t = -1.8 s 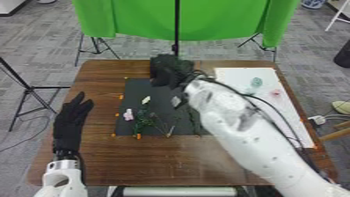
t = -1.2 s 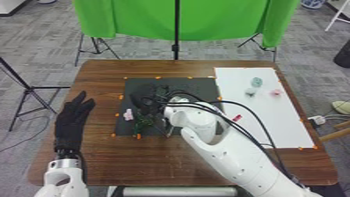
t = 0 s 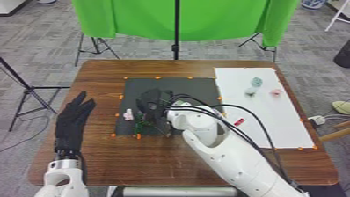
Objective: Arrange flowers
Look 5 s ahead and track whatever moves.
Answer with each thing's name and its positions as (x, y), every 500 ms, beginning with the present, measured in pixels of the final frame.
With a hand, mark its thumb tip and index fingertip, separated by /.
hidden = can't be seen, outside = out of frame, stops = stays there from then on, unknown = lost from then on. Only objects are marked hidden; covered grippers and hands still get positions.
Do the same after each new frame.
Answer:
pale blue flower head: (250, 92) (250, 92) (250, 92) hidden hidden hidden (186, 86) hidden hidden hidden hidden
right hand: (144, 113)/(138, 105) (186, 89)/(188, 81) (229, 66)/(238, 57) (240, 87)/(247, 80) (246, 95)/(250, 89) (216, 92)/(218, 85) (182, 92)/(183, 85) (173, 101)/(176, 93) (165, 111)/(169, 102) (192, 103)/(199, 94) (243, 85)/(255, 75)

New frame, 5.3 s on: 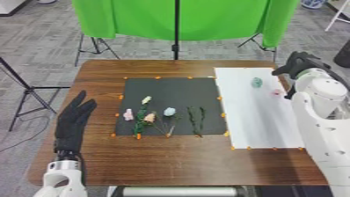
pink flower head: (276, 93) hidden hidden hidden (202, 85) (197, 98) (194, 104) stops
teal flower head: (256, 82) (256, 82) (256, 82) (256, 82) (256, 82) (256, 82) (256, 82) (256, 82) hidden (255, 82) (246, 84)
right hand: (273, 73)/(288, 63) (273, 85)/(282, 77) (273, 97)/(276, 90) (243, 90)/(246, 83) (200, 86)/(202, 80) (196, 100)/(197, 93) (192, 106)/(194, 99) (193, 102)/(198, 94) (209, 80)/(220, 70) (244, 72)/(255, 63) (240, 81)/(246, 72)

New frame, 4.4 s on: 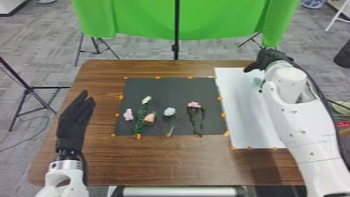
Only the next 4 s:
teal flower head: (256, 82) (248, 84) (239, 86) (223, 97) (212, 110) (208, 114) (206, 117) stops
left hand: (86, 91)/(92, 98) (86, 91)/(93, 98) (87, 91)/(94, 98) (87, 91)/(95, 98) (87, 90)/(95, 97) (87, 89)/(95, 97) (89, 89)/(97, 97) (92, 90)/(99, 97) (95, 90)/(102, 98)
right hand: (245, 71)/(257, 61) (241, 79)/(248, 70) (236, 88)/(239, 80) (222, 100)/(224, 92) (211, 112)/(214, 104) (208, 116)/(212, 106) (212, 114)/(217, 105) (238, 101)/(237, 99) (264, 87)/(257, 93)

